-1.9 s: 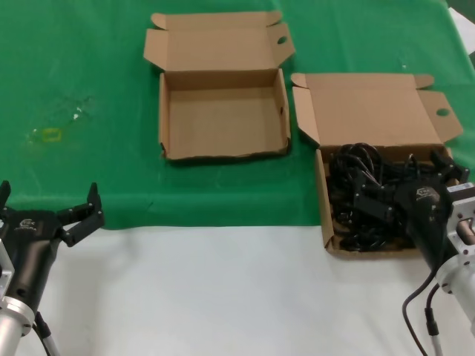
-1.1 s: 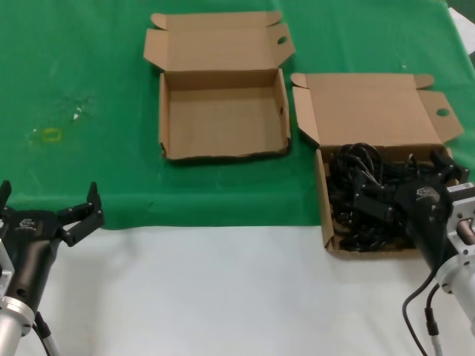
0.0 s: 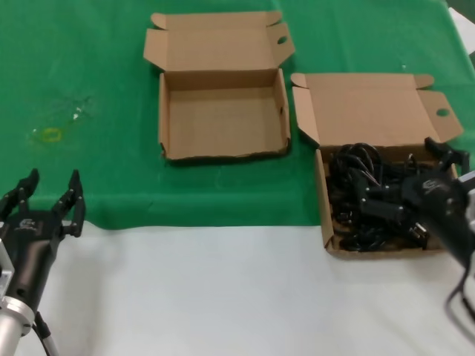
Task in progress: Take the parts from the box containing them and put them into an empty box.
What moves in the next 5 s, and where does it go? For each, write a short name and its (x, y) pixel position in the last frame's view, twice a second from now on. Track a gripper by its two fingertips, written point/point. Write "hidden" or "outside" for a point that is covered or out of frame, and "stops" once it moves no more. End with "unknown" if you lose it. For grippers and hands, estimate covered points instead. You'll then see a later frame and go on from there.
bundled black power cord: (382, 191) (382, 191) (382, 191) (382, 191) (382, 191) (382, 191) (382, 191) (383, 188) (390, 174) (391, 144) (367, 117)
robot's left gripper: (28, 180)/(72, 178) (42, 177)/(60, 176) (48, 176)/(54, 176) stops
robot's right gripper: (358, 174)/(426, 143) (384, 196)/(431, 145) (432, 224)/(448, 161) (435, 207)/(438, 143) (415, 189)/(421, 129) (410, 182)/(414, 139) (404, 170)/(407, 146) (406, 162)/(407, 153) (413, 150)/(413, 144) (419, 111)/(419, 104) (384, 87)/(384, 80)

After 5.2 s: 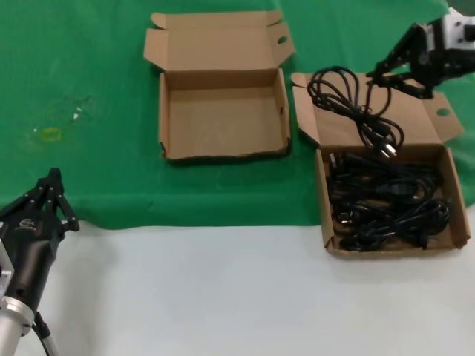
bundled black power cord: (356, 110) (308, 97) (264, 91) (234, 104) (232, 100) (226, 108) (217, 120) (212, 129) stops
robot's left gripper: (48, 176)/(54, 176) (48, 176)/(54, 176) (48, 176)/(54, 176) (48, 176)/(54, 176) (48, 176)/(54, 176) (48, 176)/(54, 176) (48, 176)/(54, 176) (48, 176)/(54, 176) (43, 177)/(59, 176) (25, 180)/(74, 179) (11, 185)/(84, 183)
robot's right gripper: (372, 82)/(371, 75) (321, 69)/(320, 62) (274, 63)/(272, 55) (239, 78)/(236, 71) (237, 77)/(234, 70) (228, 78)/(225, 71) (236, 89)/(229, 68) (240, 96)/(227, 55) (242, 113)/(233, 53) (247, 132)/(262, 66) (267, 145)/(304, 89)

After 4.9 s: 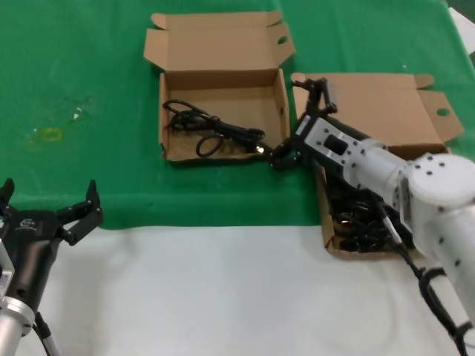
robot's right gripper: (263, 143)/(298, 86) (295, 156)/(349, 113) (338, 167)/(406, 142) (360, 171)/(433, 155) stops

